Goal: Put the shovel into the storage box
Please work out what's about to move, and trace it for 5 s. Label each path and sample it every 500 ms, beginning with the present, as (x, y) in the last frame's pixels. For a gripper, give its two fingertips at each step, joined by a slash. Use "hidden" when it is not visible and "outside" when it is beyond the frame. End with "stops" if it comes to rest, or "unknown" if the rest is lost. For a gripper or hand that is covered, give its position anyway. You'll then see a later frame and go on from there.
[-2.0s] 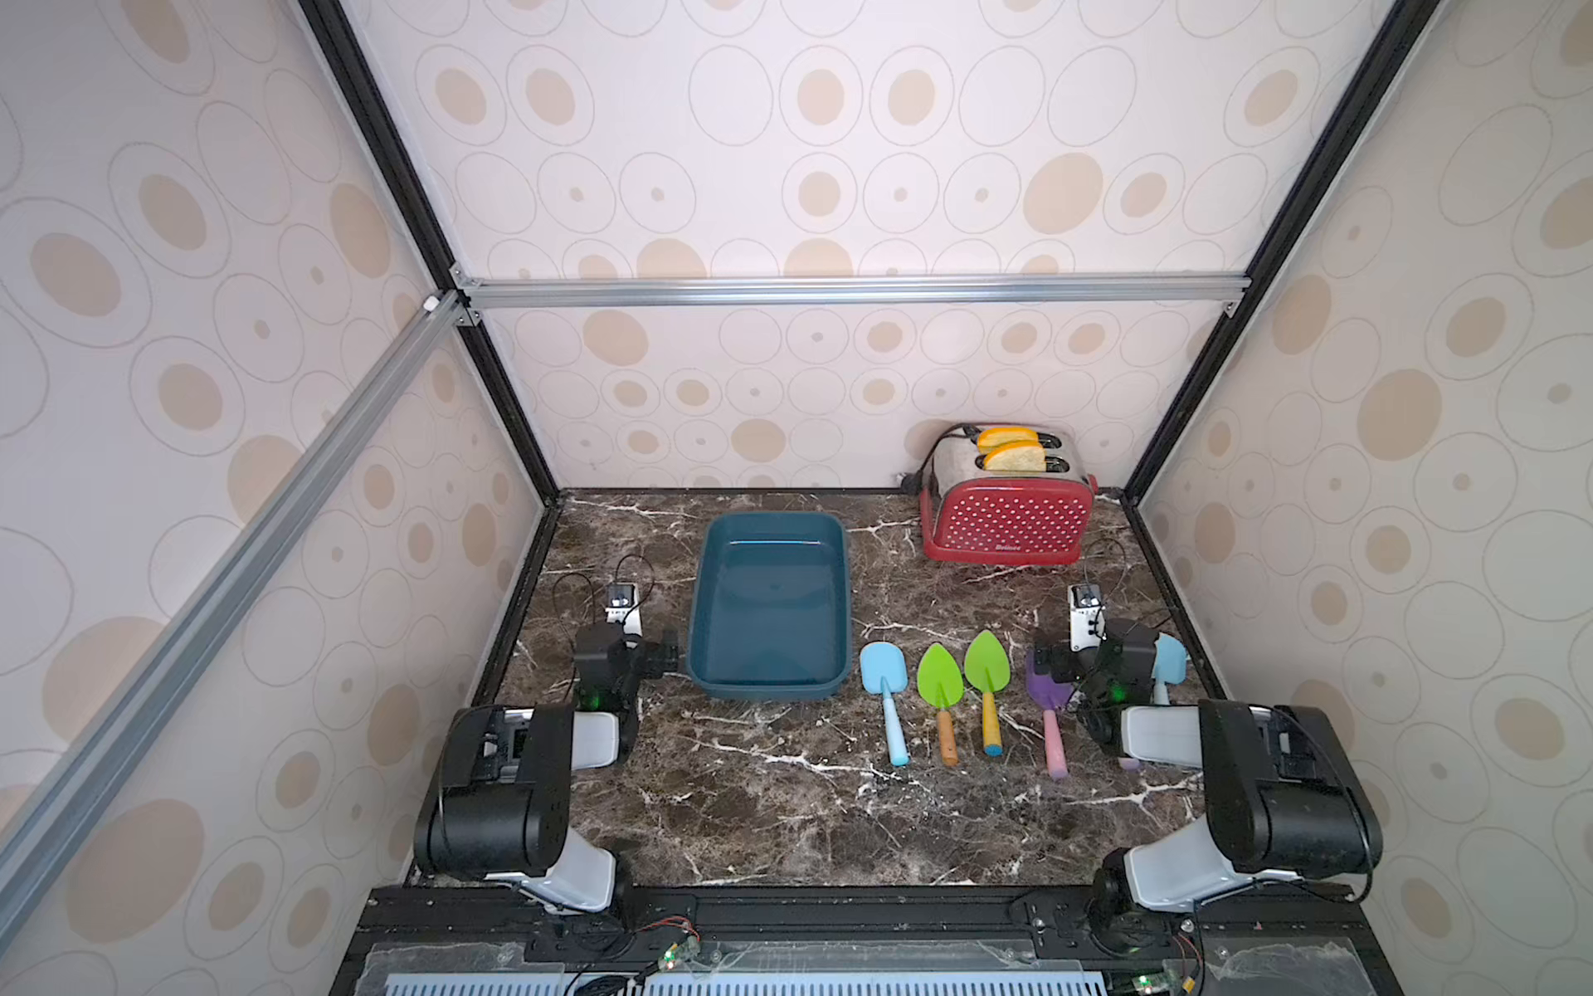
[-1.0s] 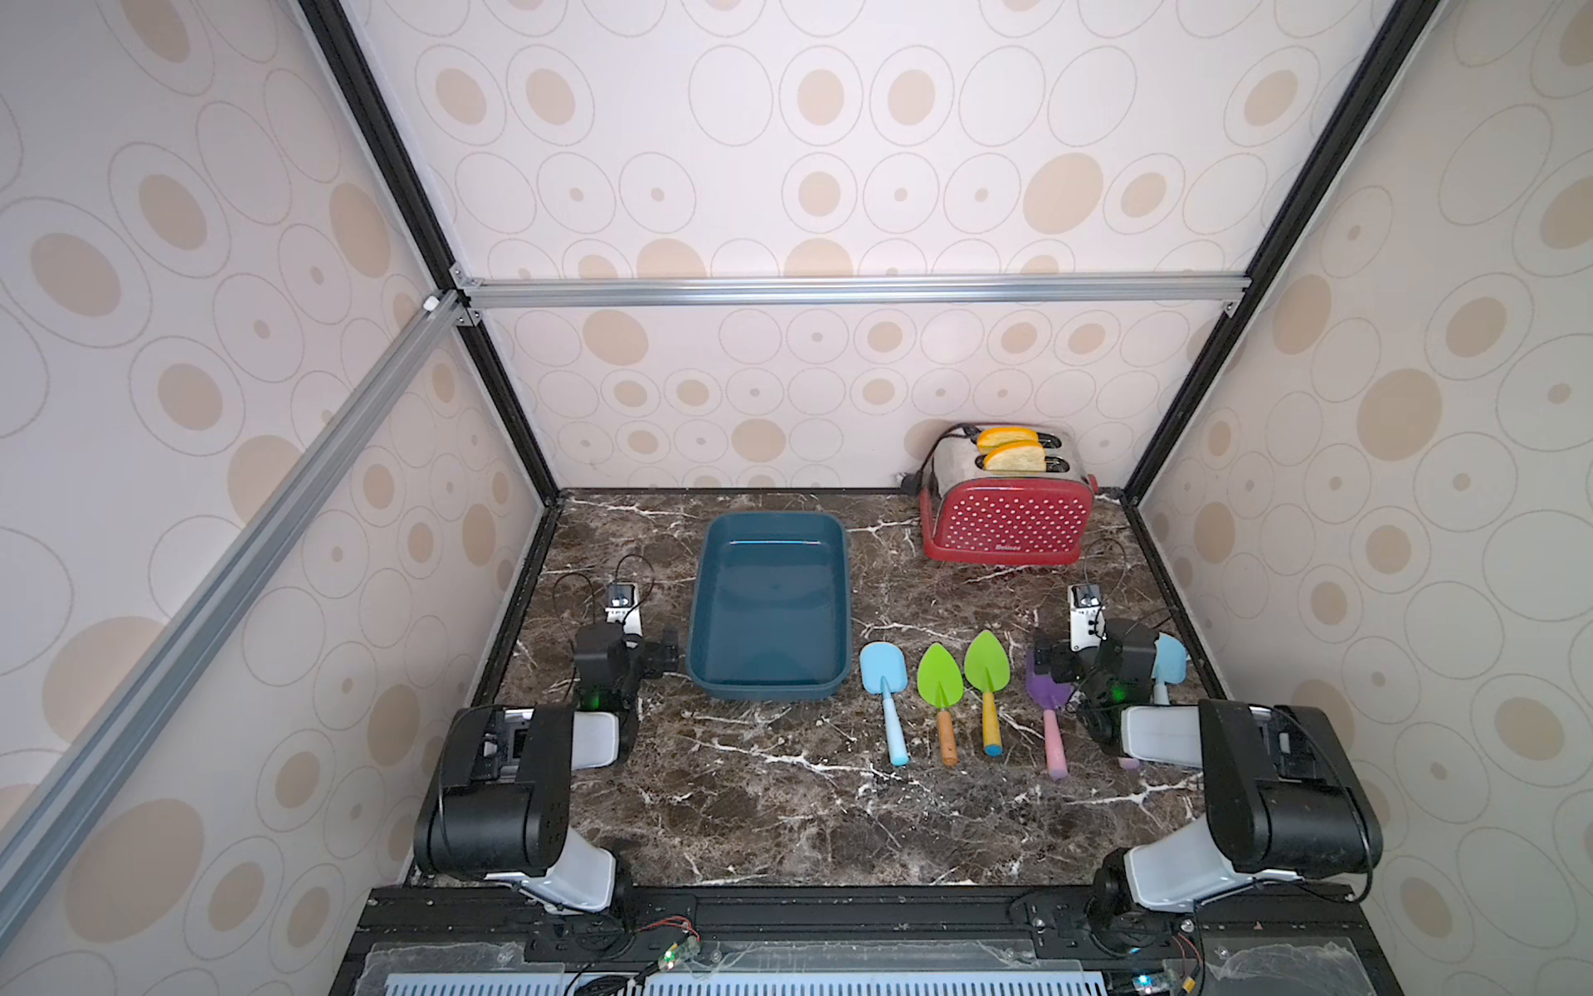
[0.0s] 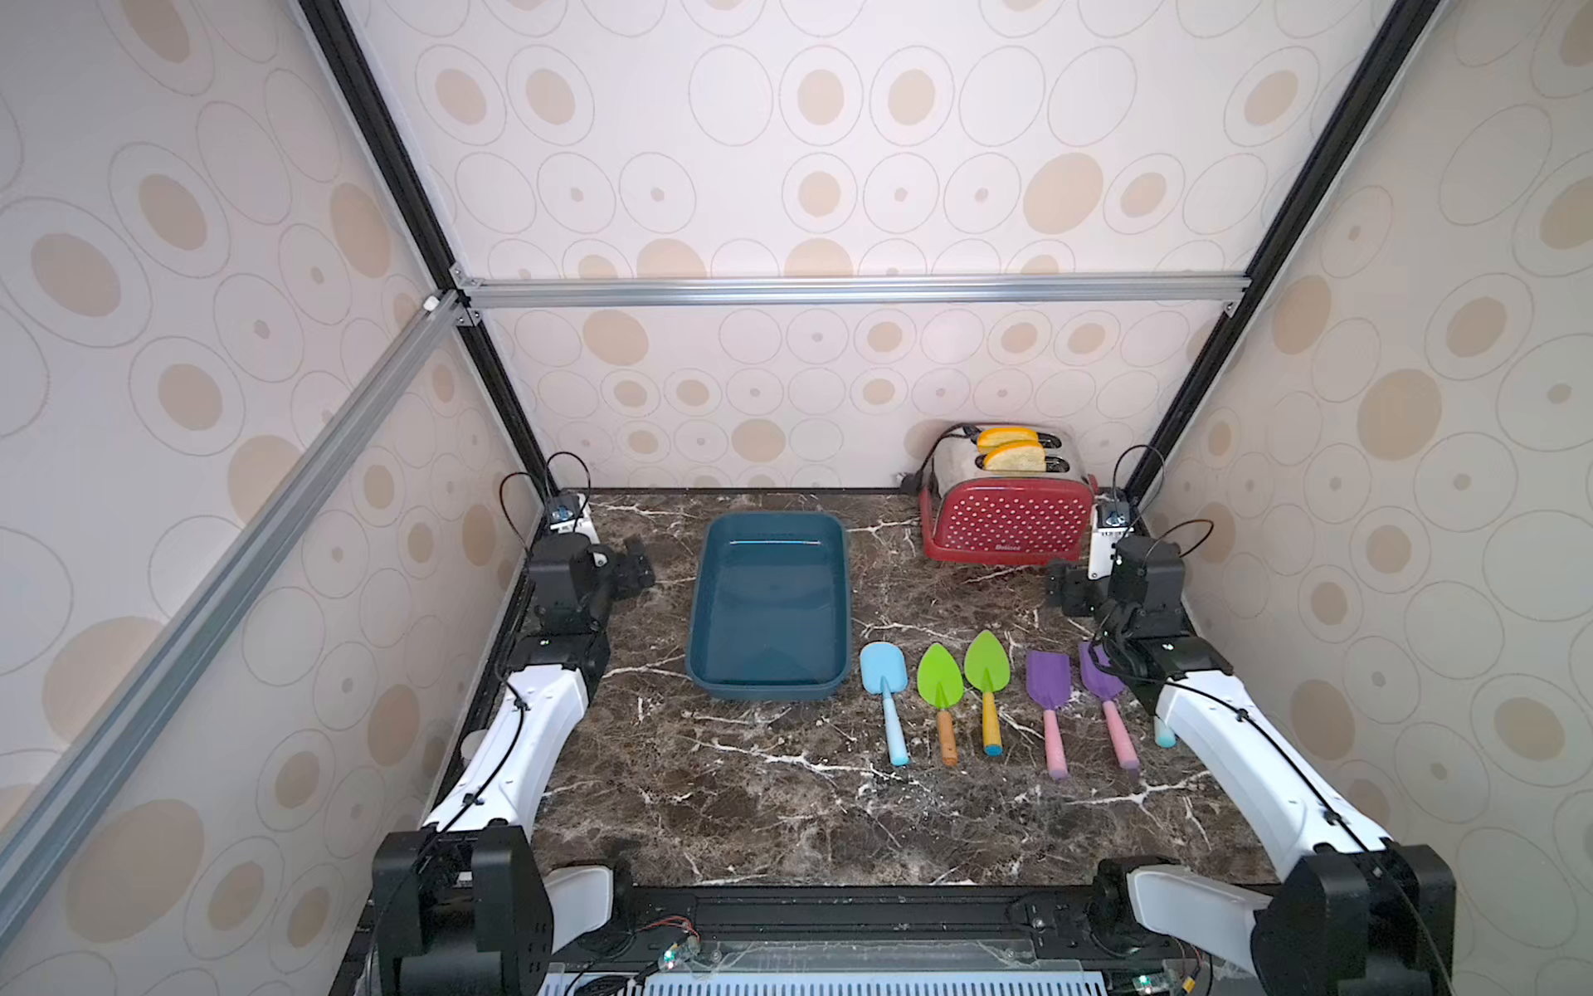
teal storage box: (769, 603) (769, 603) (769, 603) (769, 603) (769, 602) (770, 598) (772, 584) (771, 569) stops
robot's left gripper: (583, 553)/(639, 538) (655, 570)/(683, 560) (684, 587)/(710, 579) (692, 590)/(712, 586) (697, 578)/(710, 575) (703, 574)/(709, 573) (707, 551)/(710, 550) (708, 535)/(712, 534) (703, 522)/(712, 520) (687, 533)/(709, 530) (664, 549)/(697, 540)
robot's right gripper: (1052, 561)/(1117, 561) (990, 610)/(1037, 602) (966, 643)/(1015, 630) (969, 645)/(1020, 632) (977, 649)/(1032, 635) (981, 649)/(1039, 635) (983, 650)/(1041, 636) (982, 650)/(1042, 636) (981, 653)/(1041, 639) (969, 667)/(1025, 650) (902, 745)/(941, 721)

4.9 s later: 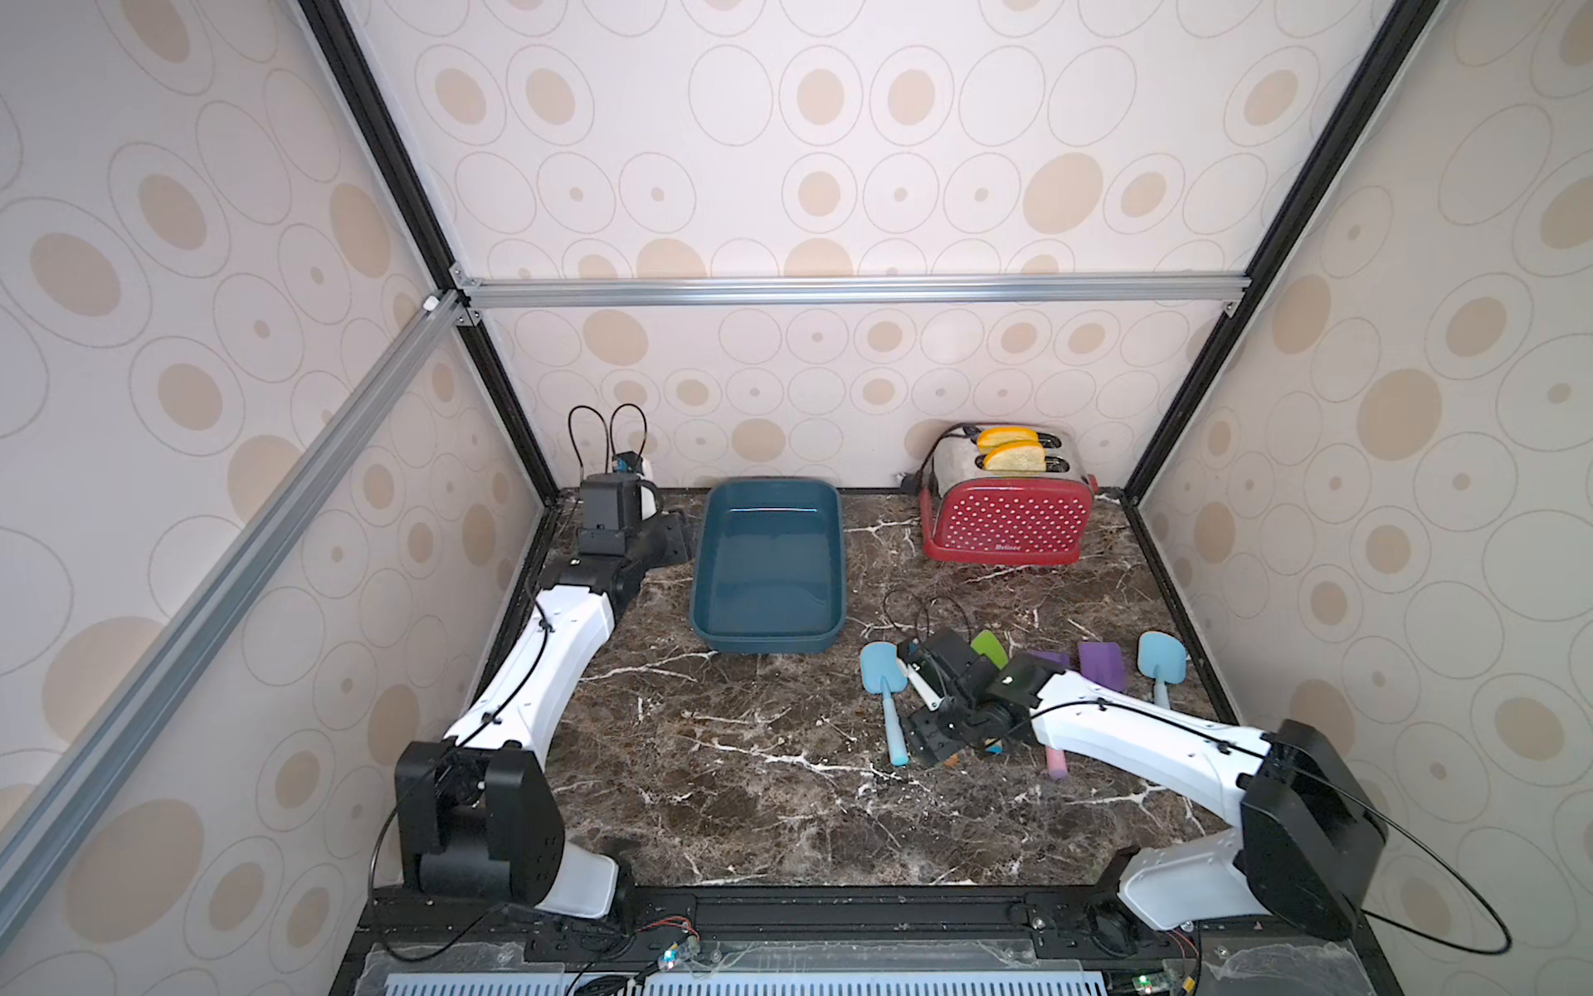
light blue shovel: (889, 695) (889, 695) (889, 695) (877, 698) (883, 691) (878, 669) (856, 643) (839, 621) (839, 613) (839, 605) (813, 572)
robot's left gripper: (660, 531)/(694, 523) (669, 584)/(704, 573) (667, 583)/(703, 572) (666, 582)/(703, 570) (676, 588)/(715, 575) (709, 590)/(744, 573) (761, 607)/(793, 594) (784, 615)/(813, 603) (810, 609)/(817, 606) (818, 597)/(818, 596) (795, 528)/(796, 528)
robot's right gripper: (912, 739)/(953, 715) (883, 737)/(915, 719) (883, 738)/(905, 727) (890, 742)/(902, 736) (908, 743)/(920, 736) (916, 722)/(929, 715) (887, 678)/(899, 670) (873, 677)/(885, 668) (871, 678)/(883, 669) (868, 679)/(887, 664) (920, 654)/(952, 633)

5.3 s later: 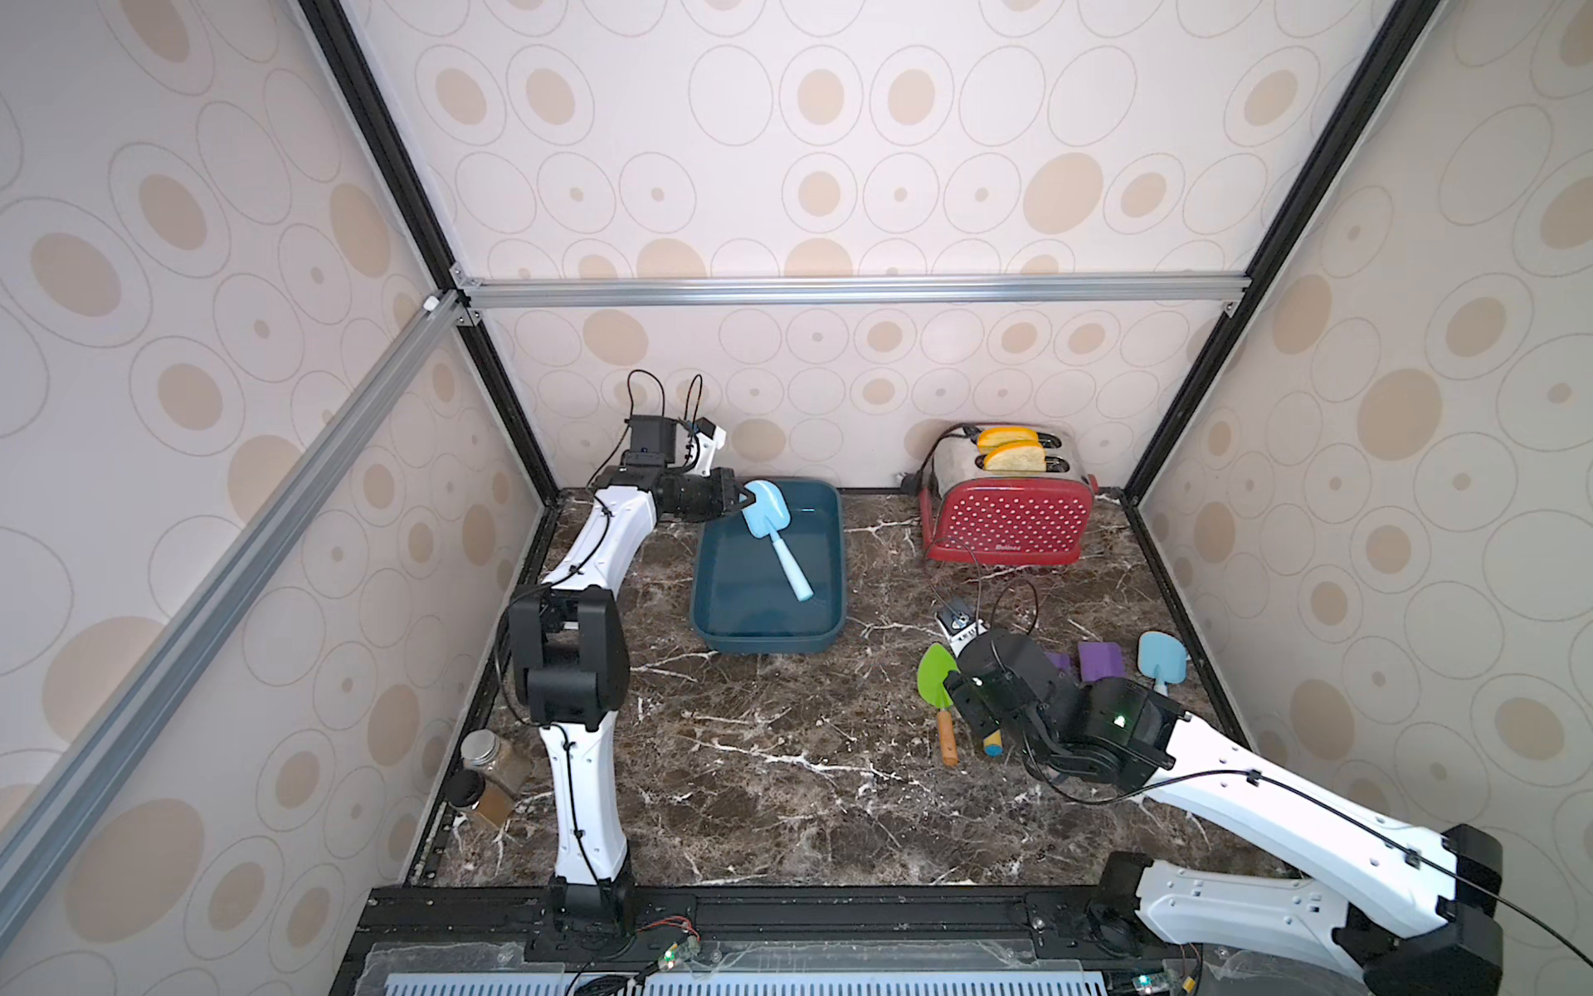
light blue shovel: (774, 530) (794, 553) (803, 576) (811, 600) stops
green shovel with wooden handle: (941, 697) (941, 697) (941, 697) (941, 697) (941, 697) (941, 697) (940, 697) (934, 698) (927, 699) (921, 670) (915, 628)
robot's left gripper: (756, 499)/(757, 499) (775, 521)/(775, 521) (788, 563)/(791, 562) (788, 574)/(802, 573) (769, 536)/(794, 538) (758, 555)/(793, 551) (761, 558)/(796, 554) (763, 558)/(798, 554) (763, 561)/(798, 557) (768, 567)/(802, 561) (826, 596)/(857, 588)
robot's right gripper: (953, 675)/(986, 655) (966, 693)/(999, 675) (966, 697)/(1000, 680) (959, 700)/(992, 682) (959, 697)/(996, 679) (942, 718)/(978, 703) (934, 742)/(963, 733) (934, 743)/(954, 737) (937, 745)/(951, 741) (945, 739)/(957, 735) (932, 673)/(945, 668)

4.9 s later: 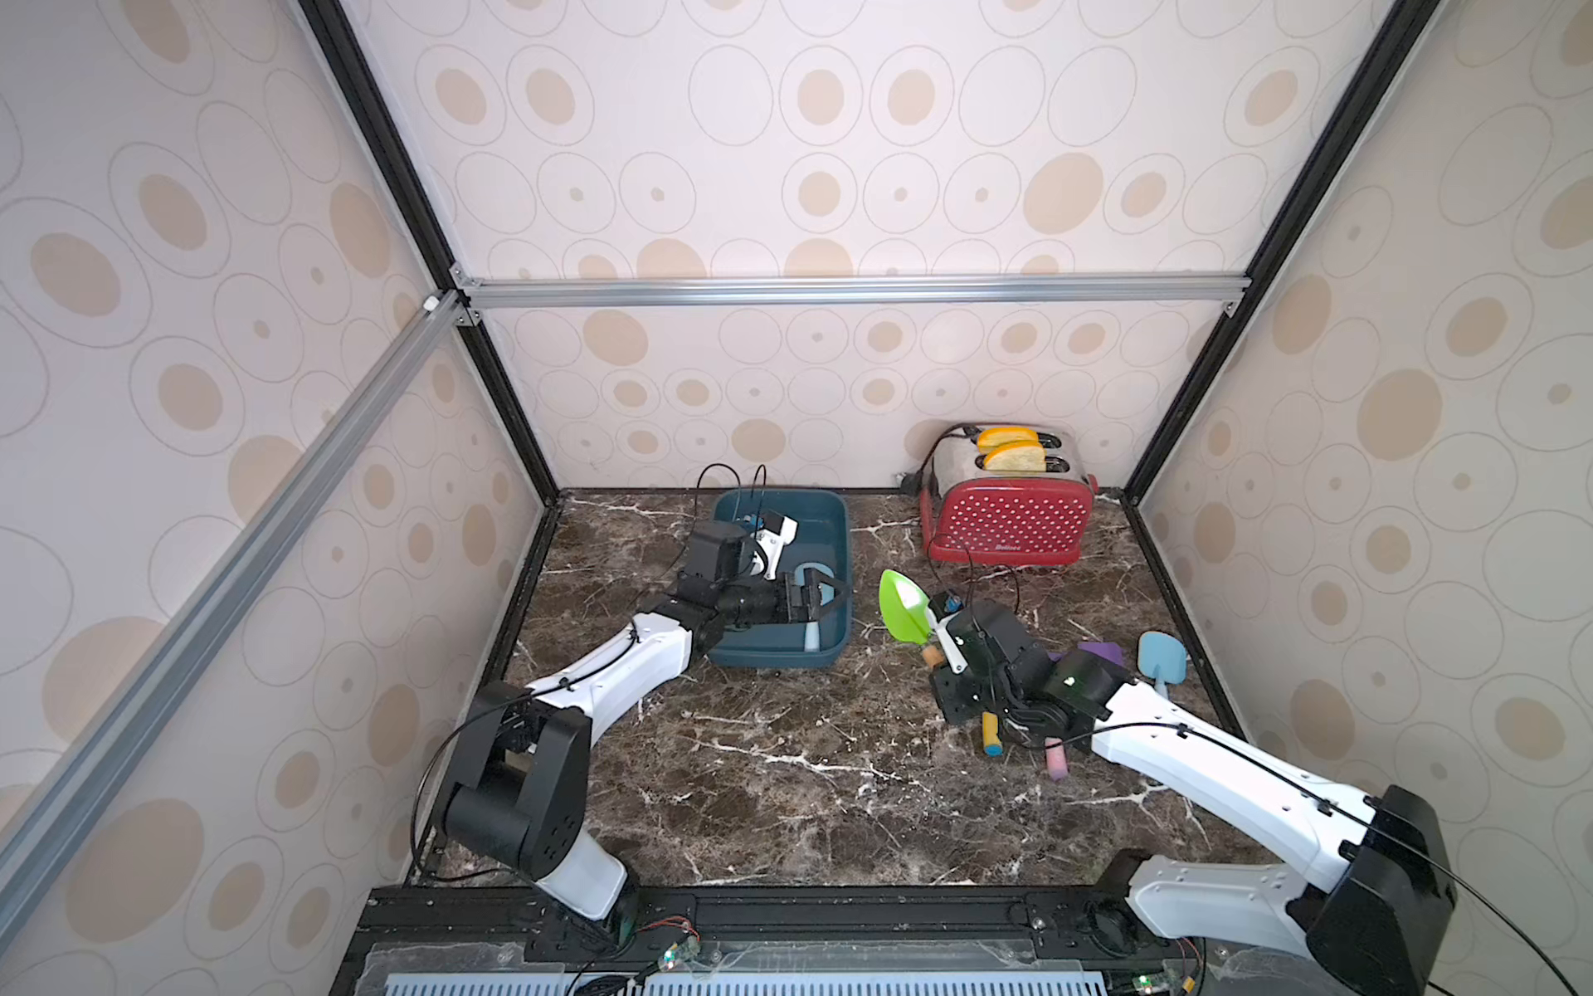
green shovel with wooden handle: (919, 630) (900, 621) (883, 612) (861, 588) (792, 562) (769, 584) (767, 595) stops
robot's left gripper: (815, 597)/(848, 590) (850, 594)/(871, 586) (876, 596)/(877, 596) (859, 579)/(860, 578) (777, 527)/(778, 527) (768, 575)/(769, 575) (764, 591)/(775, 591) (753, 573)/(778, 575) (761, 500)/(794, 499) (770, 538)/(801, 534) (775, 537)/(806, 532)
robot's right gripper: (935, 680)/(947, 675) (916, 667)/(928, 661) (903, 660)/(915, 654) (906, 651)/(934, 634) (967, 688)/(1000, 672) (975, 699)/(1009, 684) (976, 706)/(1010, 692) (981, 707)/(1016, 694) (988, 716)/(1023, 708) (974, 725)/(1000, 721) (976, 725)/(989, 724)

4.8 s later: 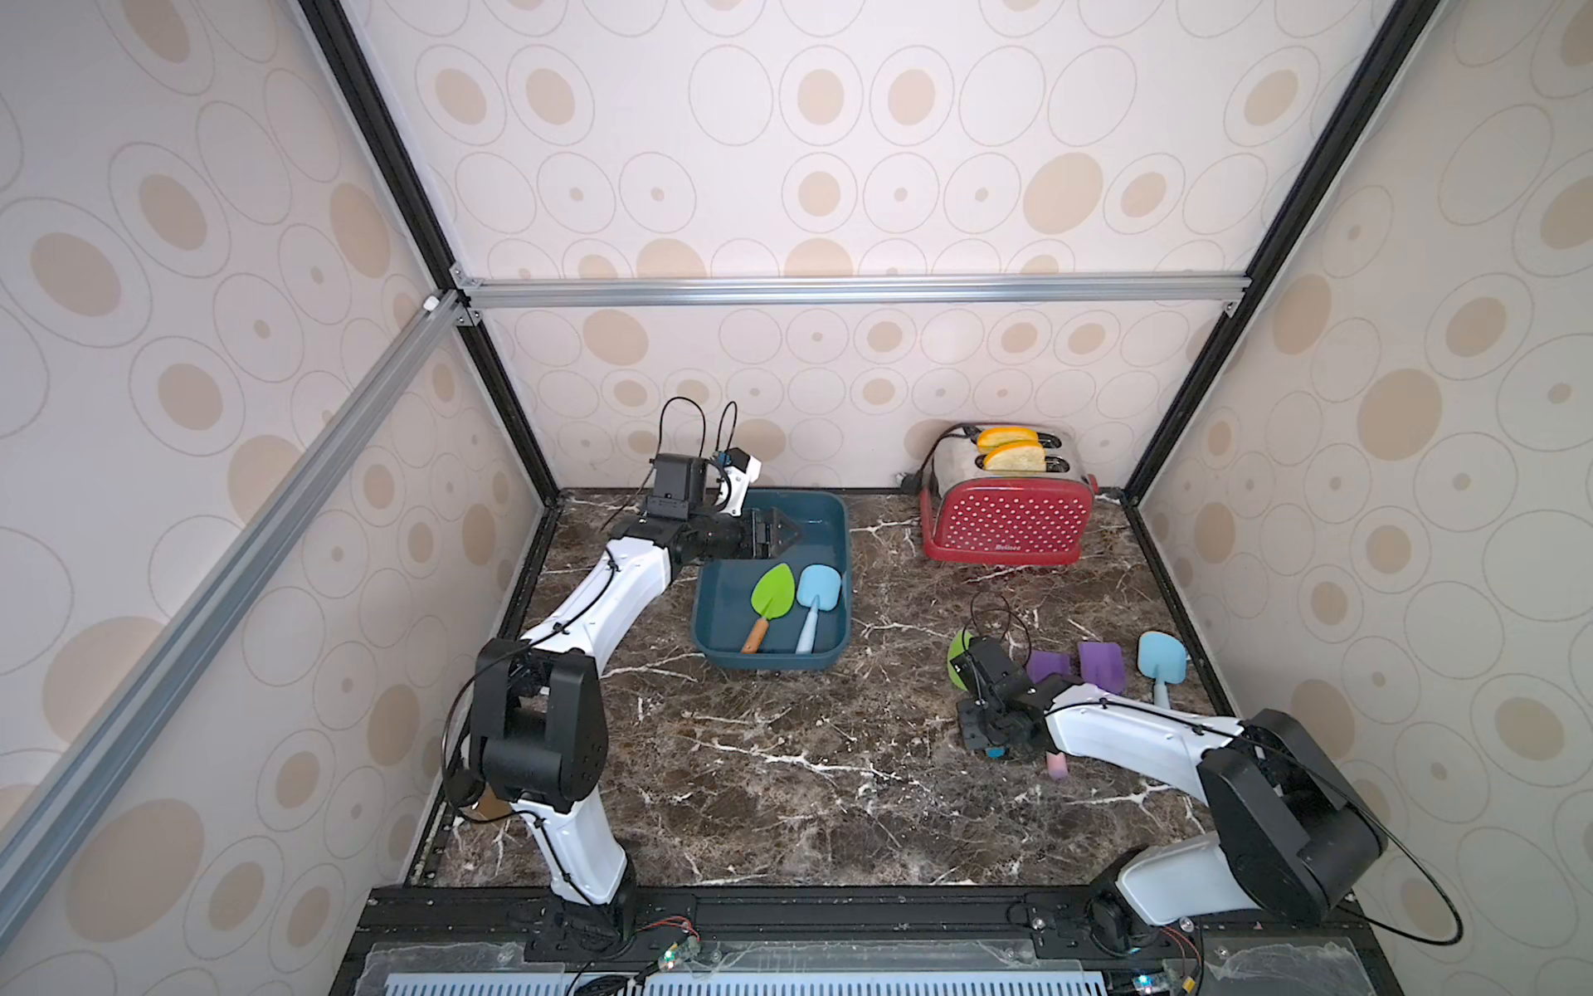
green shovel with yellow handle: (978, 685) (960, 646) (935, 617) (917, 610) (907, 608) (881, 578) (817, 573) (777, 594) stops
robot's left gripper: (773, 536)/(804, 532) (790, 555)/(819, 549) (854, 582)/(877, 574) (886, 585)/(900, 580) (893, 583)/(893, 583) (890, 574)/(890, 574) (780, 514)/(780, 514) (775, 572)/(777, 573) (766, 588)/(781, 588) (758, 560)/(785, 562) (760, 514)/(791, 512)
robot's right gripper: (976, 724)/(989, 723) (975, 719)/(989, 717) (944, 651)/(957, 646) (927, 653)/(940, 648) (921, 652)/(933, 645) (921, 642)/(948, 626) (1000, 677)/(1037, 664) (1010, 717)/(1058, 707) (1022, 733)/(1082, 730) (1045, 734)/(1104, 742) (1034, 731)/(1077, 740)

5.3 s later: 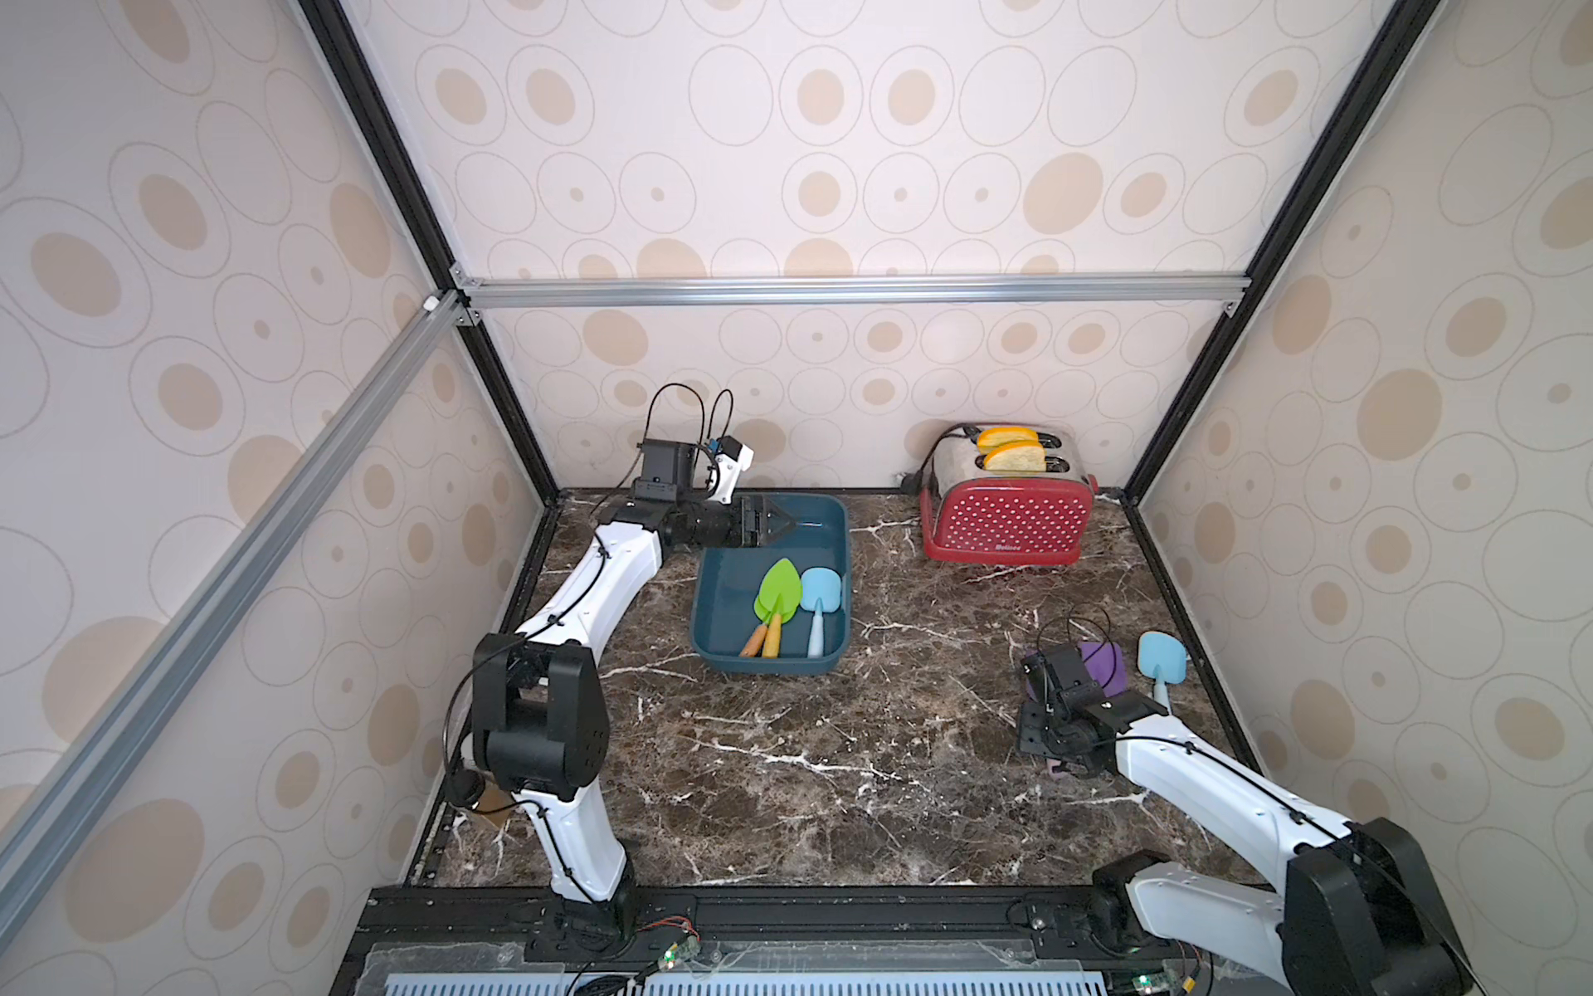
purple shovel with pink handle: (1050, 702) (1045, 702) (1004, 658) (959, 619) (916, 609) (902, 608) (877, 596) (829, 568) (782, 540) (760, 573) (747, 593)
robot's left gripper: (766, 526)/(795, 522) (768, 529)/(796, 525) (772, 532)/(801, 528) (827, 584)/(851, 571) (862, 593)/(884, 582) (882, 598)/(895, 591) (888, 588)/(890, 586) (887, 569)/(889, 568) (775, 517)/(779, 516) (754, 566)/(759, 566) (746, 578)/(751, 579)
robot's right gripper: (1026, 730)/(1068, 741) (1025, 741)/(1055, 752) (1020, 744)/(1034, 748) (966, 673)/(980, 671) (930, 662)/(943, 659) (915, 659)/(927, 654) (915, 657)/(928, 651) (939, 636)/(966, 627) (1009, 671)/(1042, 663) (1013, 684)/(1046, 677) (1012, 687)/(1045, 680)

